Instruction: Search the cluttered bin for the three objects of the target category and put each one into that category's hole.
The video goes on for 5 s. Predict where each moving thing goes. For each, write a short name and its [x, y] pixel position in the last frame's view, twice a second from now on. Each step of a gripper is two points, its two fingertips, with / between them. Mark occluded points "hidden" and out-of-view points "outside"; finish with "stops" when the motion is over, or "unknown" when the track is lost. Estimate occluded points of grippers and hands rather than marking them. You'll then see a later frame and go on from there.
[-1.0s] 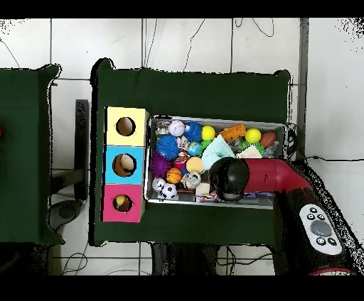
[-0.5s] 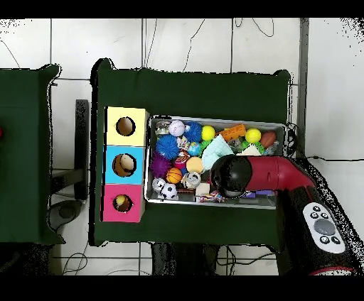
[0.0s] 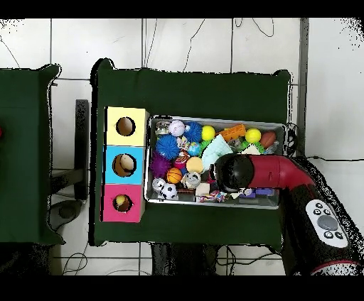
gripper: [219, 171]/[230, 170] [210, 165]/[221, 163] [198, 158]/[208, 156] [197, 159]/[207, 157] [196, 160]/[206, 158] [197, 163]/[207, 161] [195, 168]/[205, 166] [189, 165]/[200, 164] [189, 165]/[199, 163] [185, 159]/[195, 158] [183, 157]/[194, 155]

